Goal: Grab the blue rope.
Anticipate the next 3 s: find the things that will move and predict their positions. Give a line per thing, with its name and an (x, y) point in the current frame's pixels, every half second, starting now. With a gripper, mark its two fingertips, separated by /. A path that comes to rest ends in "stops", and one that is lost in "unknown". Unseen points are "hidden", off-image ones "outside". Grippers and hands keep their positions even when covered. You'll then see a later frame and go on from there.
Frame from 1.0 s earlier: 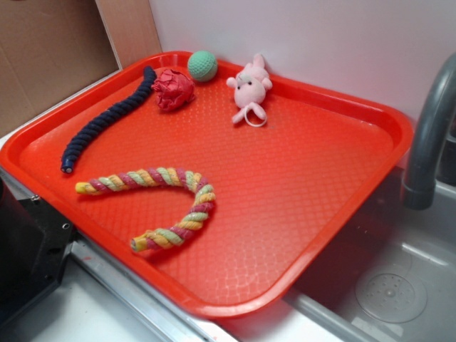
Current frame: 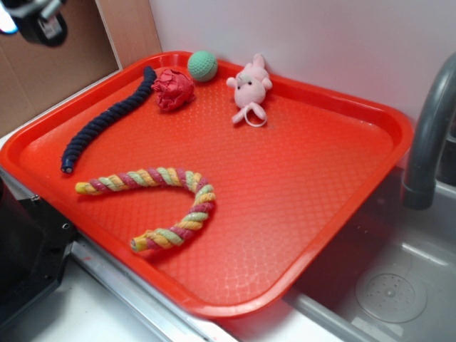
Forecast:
dark blue rope: (106, 118) (106, 118) (106, 118) (107, 119) (105, 119) (113, 99) (130, 66)
robot's right gripper: (15, 30)/(54, 39) (55, 81)/(90, 89) (79, 112)/(114, 122) (94, 125)/(121, 133) (99, 127)/(115, 130) (99, 93)/(118, 96) (111, 44)/(131, 46)

